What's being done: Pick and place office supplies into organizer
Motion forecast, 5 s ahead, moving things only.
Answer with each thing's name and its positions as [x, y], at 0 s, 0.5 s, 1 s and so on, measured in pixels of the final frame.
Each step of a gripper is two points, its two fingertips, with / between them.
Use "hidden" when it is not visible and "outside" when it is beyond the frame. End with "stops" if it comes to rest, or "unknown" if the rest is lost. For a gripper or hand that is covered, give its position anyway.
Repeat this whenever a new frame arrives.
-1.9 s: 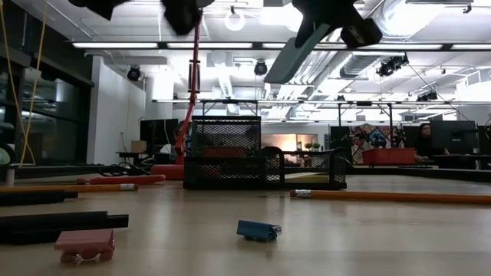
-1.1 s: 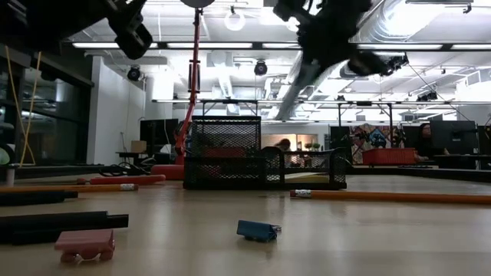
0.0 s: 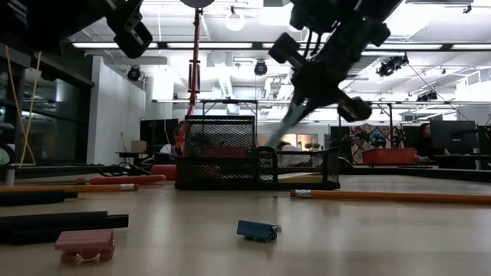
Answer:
light blue sticky note pad: [285, 127] [285, 146] [282, 149] [281, 153] [285, 157] [293, 163] [298, 166] stops
robot's right gripper: [288, 124]/[288, 124] [288, 144]/[288, 144] [284, 154]/[284, 154] [276, 147]/[295, 160] [280, 137]/[311, 154] [275, 123]/[305, 143] [266, 64]/[298, 94] [258, 6]/[293, 50] [348, 42]/[371, 80] [442, 88]/[438, 104] [470, 119]/[445, 132]

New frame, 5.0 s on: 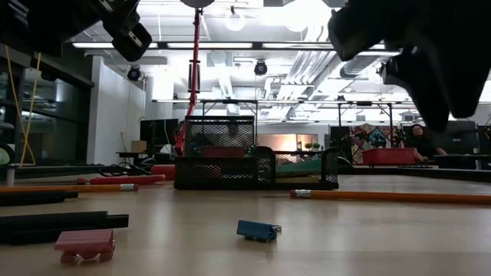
orange pencil: [396, 197] [396, 197] [396, 197] [396, 197] [396, 197] [396, 197] [396, 197] [395, 197] [395, 196] [398, 195] [393, 165]
robot's left gripper: outside [162, 4]/outside [169, 15]/outside [169, 14]/outside [169, 14]/outside [169, 19]/outside [169, 19]/outside [168, 19]/outside [168, 25]/outside stops
robot's right gripper: [470, 119]/[445, 132] outside/[470, 164] [466, 159]/[452, 168] [455, 177]/[440, 186] [466, 196]/[451, 199] [485, 198]/[466, 203] outside/[474, 217] [470, 219]/[458, 216] [449, 223]/[449, 223] [445, 210]/[445, 210] [443, 164]/[443, 164]

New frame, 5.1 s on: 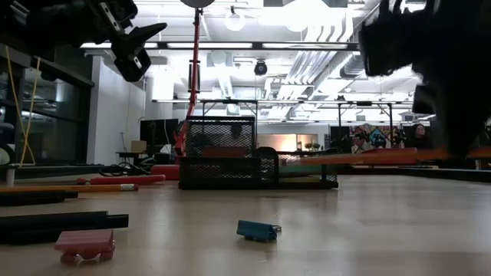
orange pencil: [391, 157] [311, 34] [258, 7] hidden hidden hidden hidden hidden hidden [201, 197] [171, 206]
robot's left gripper: [168, 28]/outside [170, 31]/[159, 2] [172, 10]/outside [180, 3]/outside [185, 7]/outside [187, 6]/outside [187, 9]/outside [191, 5]/[191, 5] outside outside outside
robot's right gripper: [461, 152]/[461, 152] [331, 37]/[331, 37] [244, 13]/[244, 13] outside outside outside outside outside outside/[215, 15] outside/[229, 20] [257, 5]/[292, 41]

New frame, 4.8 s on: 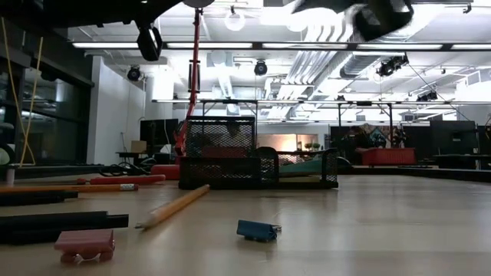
orange pencil: [174, 206] [166, 206] [166, 206] [166, 206] [166, 206] [166, 206] [166, 206] [166, 206] [176, 170] [193, 111] [210, 51]
robot's right gripper: outside/[285, 18] [185, 64]/[244, 123] [174, 96]/[212, 135] [135, 116]/[182, 138] [125, 153]/[181, 173] [137, 182]/[194, 198] [146, 234]/[193, 241] [174, 248]/[179, 248] [199, 214]/[199, 214] [245, 134]/[245, 134] [224, 41]/[224, 41]

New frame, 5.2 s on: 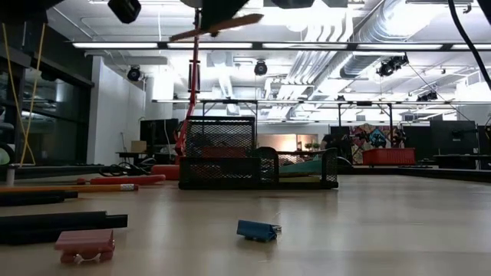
orange pencil: [216, 28] [193, 2] hidden hidden hidden hidden hidden hidden hidden hidden [163, 17]
robot's right gripper: [211, 31]/[211, 31] outside outside outside outside outside outside outside outside outside outside/[174, 13]

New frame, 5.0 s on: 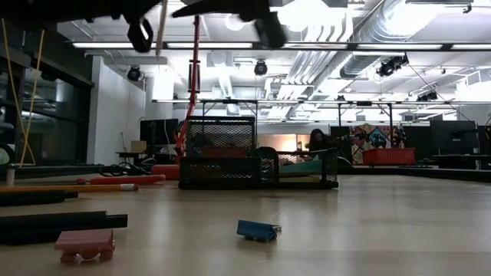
orange pencil: [163, 17] [178, 50] [194, 83] [206, 111] [206, 119] [214, 135] [233, 137] stops
robot's left gripper: outside [198, 37]/[198, 36] [212, 60]/[213, 59] [216, 82]/[216, 82] [217, 85]/[217, 84] [210, 107]/[213, 101] [219, 72]/[216, 56] [181, 36]/[166, 17] [93, 123]/[71, 103] [124, 162]/[118, 155] [119, 137]/[114, 136]
robot's right gripper: outside/[174, 13] outside outside outside outside/[251, 5] outside/[250, 7] outside/[247, 17] outside/[257, 19] outside/[293, 22] outside/[356, 59] [346, 24]/[371, 90]

